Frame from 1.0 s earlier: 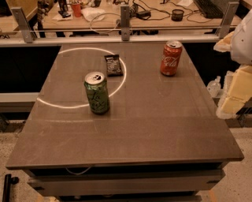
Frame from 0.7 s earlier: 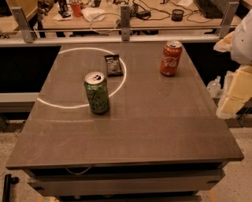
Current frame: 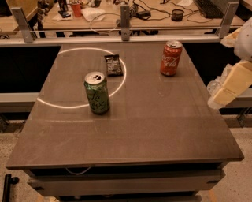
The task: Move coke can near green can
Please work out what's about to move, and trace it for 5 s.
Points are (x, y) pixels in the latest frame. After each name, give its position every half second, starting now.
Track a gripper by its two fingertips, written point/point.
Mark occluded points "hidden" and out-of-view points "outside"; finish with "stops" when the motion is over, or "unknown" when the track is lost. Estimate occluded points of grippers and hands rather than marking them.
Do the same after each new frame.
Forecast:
white robot gripper with cream fingers: (211, 105)/(222, 42) (205, 103)/(233, 51) (195, 101)/(232, 59) (190, 92)/(231, 55) (190, 87)/(232, 56) (191, 84)/(232, 59) (191, 82)/(230, 59) (180, 80)/(216, 56) (169, 78)/(204, 54) (161, 75)/(193, 52) (155, 72)/(187, 51)

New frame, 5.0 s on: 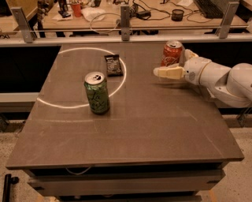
red coke can: (171, 58) (171, 58) (171, 58) (173, 57) (171, 61) (169, 66) (165, 67) (155, 70) (143, 75) (133, 80) (126, 86)
white robot gripper with cream fingers: (155, 72)/(187, 51) (154, 67)/(179, 49) (156, 61)/(170, 49) (159, 60)/(171, 49) (157, 64)/(169, 53) (154, 71)/(166, 58) (151, 72)/(161, 59) (141, 75)/(150, 61) (129, 82)/(137, 67) (120, 89)/(127, 73) (112, 96)/(119, 79)

